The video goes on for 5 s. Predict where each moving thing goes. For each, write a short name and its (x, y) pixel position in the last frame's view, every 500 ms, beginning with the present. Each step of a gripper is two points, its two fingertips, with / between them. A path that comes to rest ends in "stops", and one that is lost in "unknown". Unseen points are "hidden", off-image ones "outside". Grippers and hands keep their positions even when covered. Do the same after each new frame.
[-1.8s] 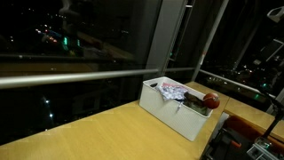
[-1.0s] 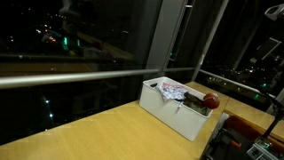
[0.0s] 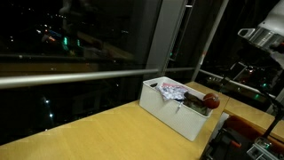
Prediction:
red radish plush with green leaves: (205, 104) (205, 104) (205, 104) (206, 104) (204, 104) (206, 99) (207, 94) (188, 90) (169, 85) (151, 84) (148, 122)
gripper: (225, 78)/(222, 83) (220, 81)/(217, 88) (212, 90)/(210, 98) (215, 95)/(212, 104) (212, 99)/(210, 105) (208, 96)/(208, 98) (211, 82)/(210, 83) (197, 46)/(197, 46) (173, 40)/(172, 40) (168, 44)/(166, 48) (182, 58)/(178, 63)

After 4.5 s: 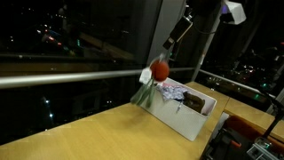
red radish plush with green leaves: (151, 81) (148, 120) (147, 128) stops
lavender checkered garment: (172, 93) (172, 93) (172, 93) (172, 93) (171, 93) (171, 93) (172, 93) (175, 92) (185, 80) (194, 56) (201, 23)
pink cloth: (173, 90) (173, 90) (173, 90) (173, 90) (172, 91) (172, 91) (173, 91) (174, 89) (186, 76) (195, 51) (206, 12)
gripper: (168, 44)/(165, 47) (181, 57)/(177, 62) (192, 77)/(188, 82) (188, 89)/(184, 95) (181, 89)/(176, 95) (178, 95)/(172, 100) (174, 101)/(171, 104) (180, 93)/(179, 93) (192, 78)/(192, 78) (200, 46)/(199, 46) outside

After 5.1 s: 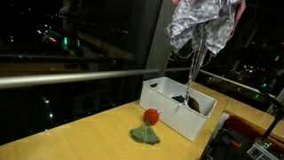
lavender checkered garment: (202, 19) (178, 37) (157, 90) (151, 113) (140, 134) (135, 144) stops
pink cloth: (207, 7) (175, 23) (151, 73) (147, 97) (141, 119) (138, 128) stops
gripper: outside outside (150, 68)/(149, 69) (154, 84)/(153, 85) (157, 81)/(153, 85) (175, 81)/(171, 85) (184, 86)/(180, 91) (188, 96)/(185, 102) (188, 102)/(186, 109) (187, 108)/(185, 113) (190, 108)/(190, 109)

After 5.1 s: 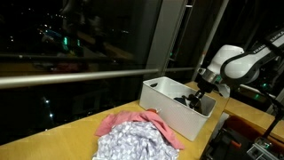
brown plush animal: (195, 105) (204, 92) (208, 53) (209, 25) (201, 48) (151, 138) (148, 145) stops
white towel: (184, 104) (184, 89) (186, 61) (175, 42) (162, 71) (116, 140) (113, 144) stops
gripper: (191, 107)/(191, 108) (197, 82)/(196, 83) (202, 40)/(202, 40) (202, 4)/(203, 2) (183, 26)/(183, 26) (173, 46)/(173, 48) (180, 56)/(179, 61) (187, 69)/(184, 76) (176, 85)/(172, 93) (174, 93)/(170, 99) (180, 103)/(176, 109)

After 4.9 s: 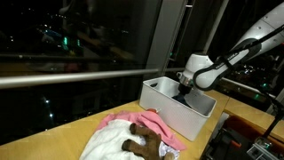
navy blue garment: (179, 104) (180, 107) (181, 107) (182, 105) (182, 96) (183, 78) (185, 53) (172, 44) (153, 55) (142, 81) (138, 99)
cream cloth: hidden hidden hidden hidden hidden hidden (176, 71) (157, 74) (137, 87) (128, 103) (126, 115)
pale peach soft item: (191, 110) hidden hidden hidden hidden (200, 89) (204, 66) hidden hidden hidden (170, 104)
gripper: (179, 101)/(175, 108) (180, 108)/(176, 114) (178, 110)/(176, 113) (178, 109)/(178, 110) (182, 101)/(181, 101) (185, 75)/(185, 75) (189, 49)/(189, 49) (175, 31)/(175, 32) (156, 43)/(156, 43) (144, 66)/(144, 67) (144, 78)/(143, 80)

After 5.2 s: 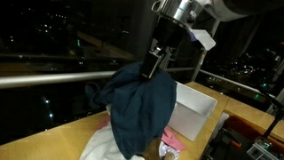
lavender checkered garment: (137, 144) (137, 144) (137, 144) (137, 144) (137, 144) (137, 145) (136, 149) (136, 153) (135, 156) hidden hidden
pink cloth: (139, 128) (139, 128) (139, 128) (139, 128) (139, 128) (139, 128) (139, 133) (139, 137) (139, 140) hidden (140, 150)
white towel: (113, 144) (113, 144) (113, 144) (113, 144) (113, 144) (113, 145) (109, 148) (106, 152) (103, 155) hidden hidden
navy blue garment: (136, 105) (118, 129) (118, 129) (118, 129) (118, 129) (118, 129) (114, 132) (110, 134) (104, 138) (98, 142) (101, 139)
pale peach soft item: (170, 104) (154, 120) (154, 120) (154, 120) (154, 120) (153, 120) (144, 118) (134, 116) (125, 116) (124, 124) (148, 135)
gripper: (146, 79)/(142, 82) (152, 71)/(145, 77) (155, 71)/(148, 77) (154, 71)/(148, 77) (154, 72)/(148, 78) (150, 96)/(142, 108) (149, 112)/(142, 129) (139, 138)/(129, 158) outside outside (122, 155)/(122, 155)

